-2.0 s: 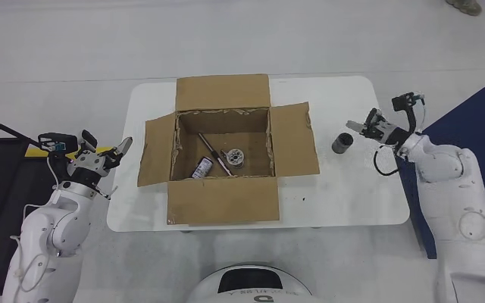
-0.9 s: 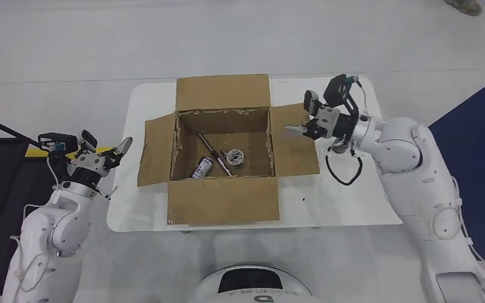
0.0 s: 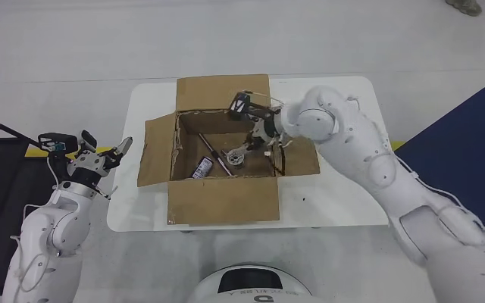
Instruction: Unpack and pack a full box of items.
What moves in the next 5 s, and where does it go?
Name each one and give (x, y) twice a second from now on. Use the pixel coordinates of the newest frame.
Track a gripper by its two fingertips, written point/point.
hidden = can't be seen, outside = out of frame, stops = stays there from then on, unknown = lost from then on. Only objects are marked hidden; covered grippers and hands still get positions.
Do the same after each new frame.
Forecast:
round silver metal part: (235, 158) (235, 158) (235, 158) (233, 155) (227, 144) (221, 127) (219, 129) (318, 83) (338, 105) (358, 128) (360, 136)
robot's right gripper: (234, 155)/(251, 120) (229, 166)/(246, 134) (226, 171)/(241, 140) (231, 167)/(239, 152) (223, 149)/(226, 138) (217, 133)/(221, 119) (217, 136)/(222, 121) (315, 86)/(327, 79) (357, 113)/(366, 116) (358, 126)/(367, 131) (350, 127)/(373, 139)

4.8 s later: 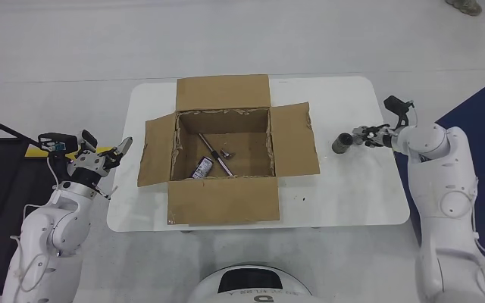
small metal bolt: (227, 154) (227, 154) (227, 154) (227, 154) hidden hidden hidden hidden hidden hidden (240, 162)
robot's right gripper: (355, 131)/(368, 137) (357, 111)/(388, 126) (275, 106)/(303, 88) (249, 129)/(274, 100) (217, 160)/(237, 132) (217, 157)/(228, 143) (218, 160)/(227, 148) (221, 151)/(221, 151) (210, 129)/(210, 129) (218, 123)/(218, 122) (231, 138)/(231, 138)

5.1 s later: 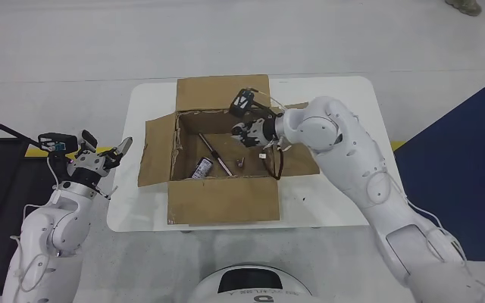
open cardboard box: (224, 148) (224, 148) (224, 148) (224, 148) (222, 145) (220, 141) (220, 138) (220, 138) (221, 142) (222, 148) (223, 152)
long metal rod: (216, 155) (216, 155) (216, 155) (216, 155) (216, 153) (215, 148) (216, 145) (216, 146) (217, 149) (219, 153) (220, 156)
small labelled can: (202, 169) (202, 169) (202, 169) (202, 169) (199, 166) (196, 161) (194, 158) (194, 158) (196, 160) (198, 164) (199, 167)
robot's right gripper: (232, 137)/(232, 136) (233, 158)/(239, 148) (223, 168)/(243, 138) (225, 177)/(243, 145) (231, 182)/(249, 152) (234, 168)/(244, 152) (234, 162)/(234, 161) (234, 154)/(234, 153) (218, 172)/(226, 152) (219, 184)/(225, 163) (224, 167)/(240, 135)

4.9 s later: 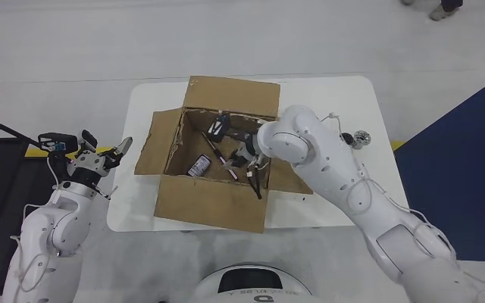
robot's right gripper: (222, 169)/(238, 139) (223, 170)/(243, 132) (221, 171)/(241, 133) (206, 165)/(227, 131) (203, 158)/(218, 139) (202, 160)/(227, 132) (217, 152)/(223, 146) (212, 154)/(219, 146) (212, 157)/(223, 148) (216, 157)/(224, 150) (218, 154)/(218, 153)

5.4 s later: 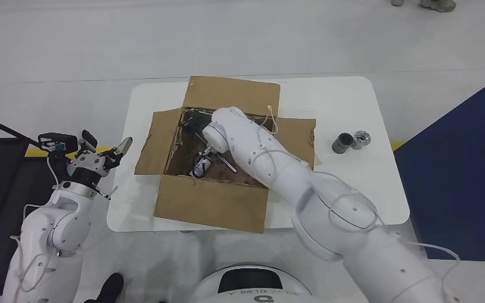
long metal rod: (214, 151) (220, 142) (225, 133) (239, 127) (292, 134) (344, 142) (377, 152) (374, 161) (365, 163) (356, 163) (351, 162)
robot's right gripper: (214, 149)/(214, 148) (214, 148)/(215, 148) (222, 140)/(222, 139) (232, 122)/(233, 122) (238, 128)/(239, 127) (341, 136)/(342, 136) (375, 151)/(375, 151) (374, 161)/(374, 161) (361, 163)/(361, 163) (357, 162)/(358, 162) (350, 159)/(352, 163)

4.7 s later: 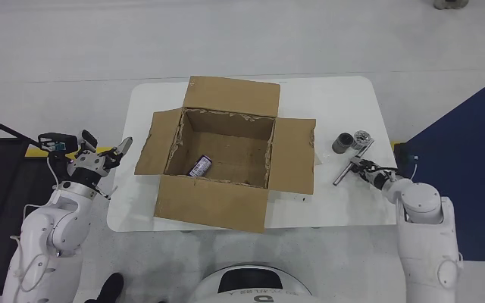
robot's left gripper: (85, 134)/(132, 140) (85, 134)/(132, 140) (85, 134)/(132, 140) (85, 134)/(132, 140) (85, 134)/(132, 140) (77, 113)/(134, 128) (95, 109)/(148, 130) (162, 133)/(195, 148) (182, 154)/(219, 167) (184, 156)/(221, 170) (192, 158)/(228, 172)
robot's right gripper: (354, 161)/(354, 161) (347, 153)/(354, 166) (370, 144)/(375, 156) (367, 149)/(375, 173) (341, 152)/(355, 142) (323, 163)/(339, 142) stops

